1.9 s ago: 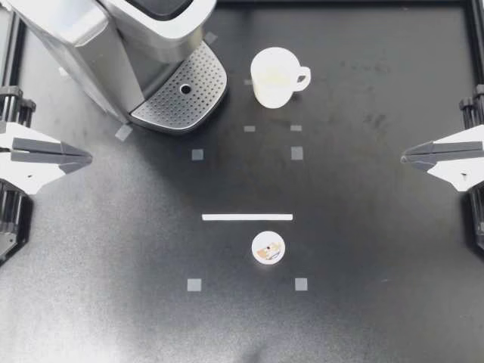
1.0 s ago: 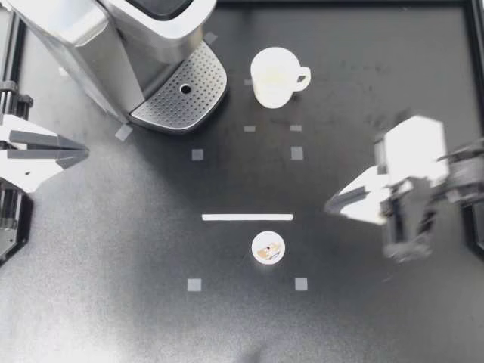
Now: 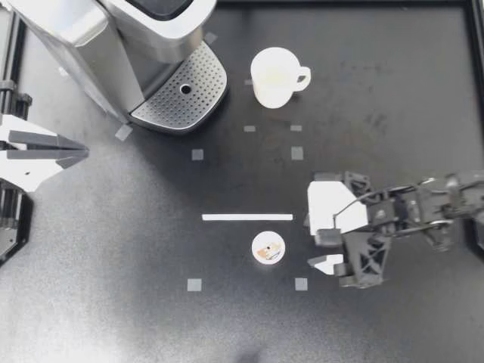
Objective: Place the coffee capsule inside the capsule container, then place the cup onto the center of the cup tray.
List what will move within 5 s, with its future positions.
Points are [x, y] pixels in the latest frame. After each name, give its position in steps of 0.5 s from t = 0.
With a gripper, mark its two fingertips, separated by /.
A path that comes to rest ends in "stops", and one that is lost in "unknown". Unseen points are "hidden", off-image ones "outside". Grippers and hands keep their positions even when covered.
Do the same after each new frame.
coffee capsule: [268, 248] [268, 248] [268, 248] [268, 248] [265, 246] [269, 237] [280, 235] [287, 234] [293, 234] stops
robot's left gripper: [74, 145]/[73, 154] [74, 145]/[73, 154] [74, 146]/[74, 155] [75, 146]/[74, 155] [76, 147]/[76, 156] [137, 126]/[138, 134] [181, 98]/[182, 105] [182, 58]/[184, 66] [174, 44]/[175, 50] [171, 31]/[172, 37] [157, 5]/[160, 11]
robot's right gripper: [316, 265]/[312, 211] [293, 271]/[291, 215] [279, 273]/[277, 218] [271, 273]/[269, 219] [267, 262]/[267, 226] [272, 252]/[272, 214] [290, 245]/[288, 207] [303, 246]/[302, 209] stops

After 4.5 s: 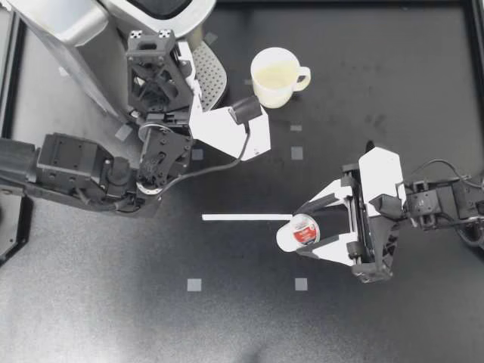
coffee capsule: [298, 233] [294, 233] [291, 232] [287, 232] [282, 211] [269, 145] [245, 47] [219, 16] [201, 11] [196, 13] [193, 14]
silver coffee machine lid: [159, 14] [157, 11] [155, 9] [154, 6] [140, 4] [132, 2] stops
robot's left gripper: [171, 31]/[172, 37] [157, 5]/[160, 11] outside outside outside outside outside outside stops
robot's right gripper: [306, 246]/[305, 209] [304, 246]/[303, 208] [301, 245]/[300, 208] [295, 245]/[294, 207] [293, 242]/[292, 204] [284, 177]/[286, 136] [255, 58]/[269, 14] [223, 28]/outside [202, 26]/outside [196, 29]/outside [185, 41]/outside

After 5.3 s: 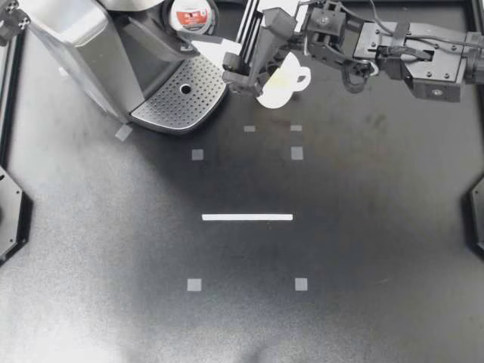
silver coffee machine lid: [132, 2] [132, 2] [132, 2] [132, 2] [132, 2] [134, 3] [145, 6] [154, 11] [157, 13] stops
robot's left gripper: outside outside outside outside outside outside outside outside outside [139, 5]/[143, 11] outside
robot's right gripper: [183, 41]/outside [181, 37]/outside [206, 61]/outside [258, 92]/[276, 21] [278, 92]/[294, 25] [278, 92]/[295, 25] [279, 91]/[296, 24] [282, 92]/[299, 25] [282, 94]/[299, 27] [283, 94]/[299, 28] [296, 65]/[316, 8]

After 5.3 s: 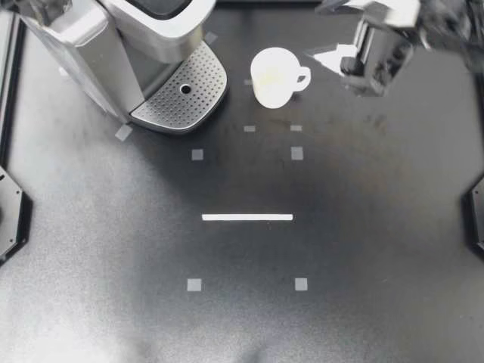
white cup: [278, 77] [278, 77] [278, 77] [278, 77] [278, 77] [278, 78] [263, 83] [238, 84] [215, 80] [207, 77] [198, 74]
robot's right gripper: [309, 55]/[326, 1] [313, 63]/[319, 17] [308, 80]/[309, 40] [304, 82]/[306, 44] [306, 83]/[307, 55] [304, 77]/[305, 69] [295, 82]/[296, 76] [262, 86]/[263, 80] [244, 80]/[245, 75] [235, 77]/[235, 71] [226, 72]/[226, 66]

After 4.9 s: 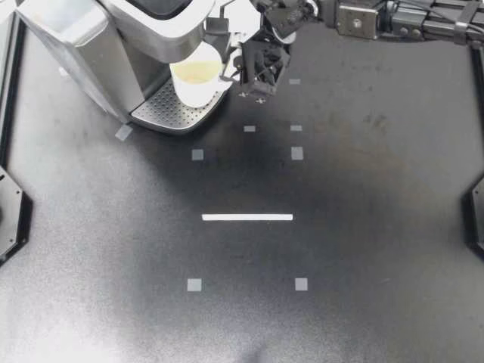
robot's right gripper: [226, 73]/[227, 67] [227, 75]/[228, 66] [225, 89]/[229, 52] [243, 96]/[247, 57] [272, 99]/[278, 58] [275, 107]/[288, 66] stops

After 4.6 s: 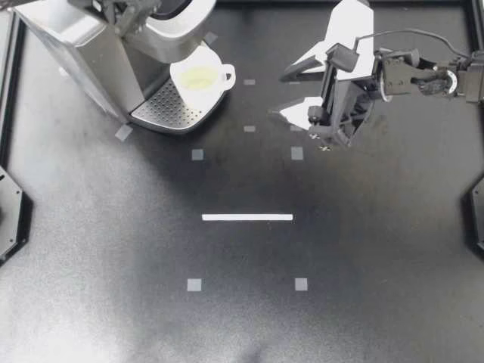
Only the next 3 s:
robot's left gripper: outside outside outside outside outside outside [154, 38]/[156, 46]
robot's right gripper: [276, 111]/[289, 71] [274, 110]/[288, 69] [274, 108]/[288, 66] [275, 108]/[288, 67] [276, 108]/[289, 67] [274, 110]/[288, 69] [276, 127]/[289, 84]

